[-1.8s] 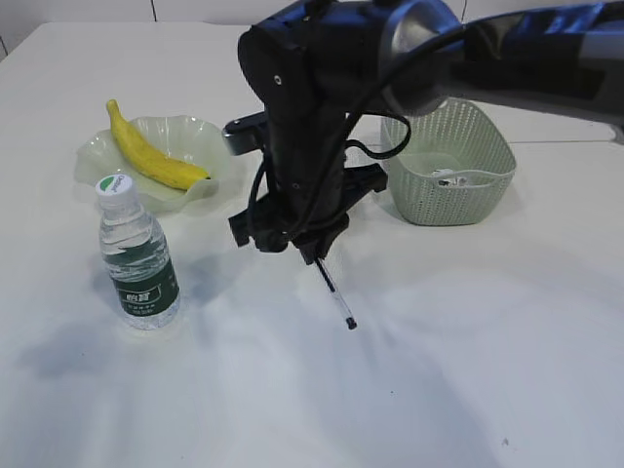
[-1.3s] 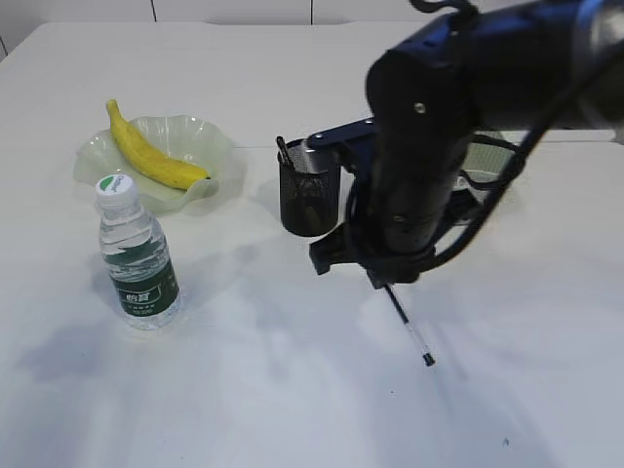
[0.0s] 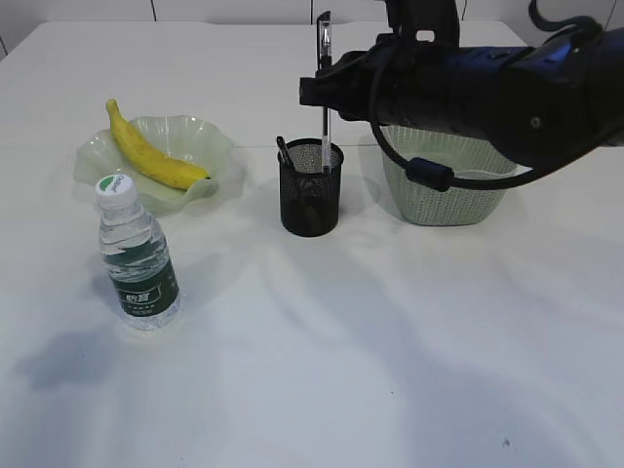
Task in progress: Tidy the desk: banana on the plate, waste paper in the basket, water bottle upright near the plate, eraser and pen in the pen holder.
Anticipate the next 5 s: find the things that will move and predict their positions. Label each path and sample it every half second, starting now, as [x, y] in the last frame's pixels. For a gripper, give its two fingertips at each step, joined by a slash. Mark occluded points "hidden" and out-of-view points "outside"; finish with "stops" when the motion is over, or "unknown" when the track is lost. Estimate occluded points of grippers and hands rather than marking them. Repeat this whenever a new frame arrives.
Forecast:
clear pen with black cap: [326, 95] [299, 91] [334, 75] [318, 84] [320, 115] [321, 122] [321, 126] [298, 170] [295, 177] stops
robot's right gripper: [325, 82]/[328, 82] [301, 83]/[304, 82] [336, 67]/[339, 67] [320, 75]/[323, 74] [321, 105]/[324, 104] [323, 114]/[327, 113] [319, 116]/[326, 115] [317, 119]/[330, 117] [320, 123]/[334, 121] [375, 130]/[390, 126] [437, 143]/[454, 137]

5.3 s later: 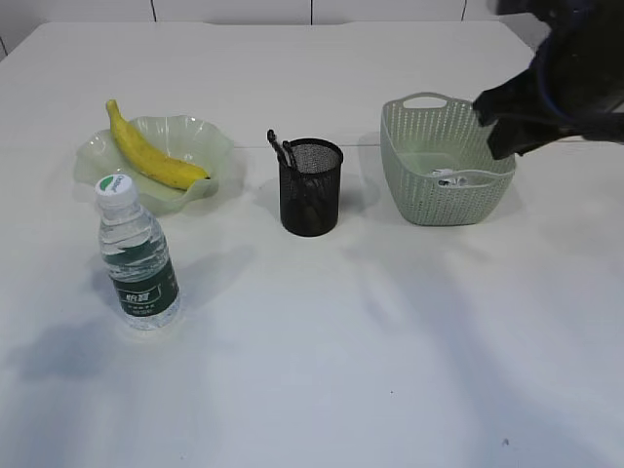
robot's right gripper: [501, 150]/[519, 146] [567, 159]/[586, 160] [595, 133]/[622, 135] outside outside outside outside outside outside outside outside

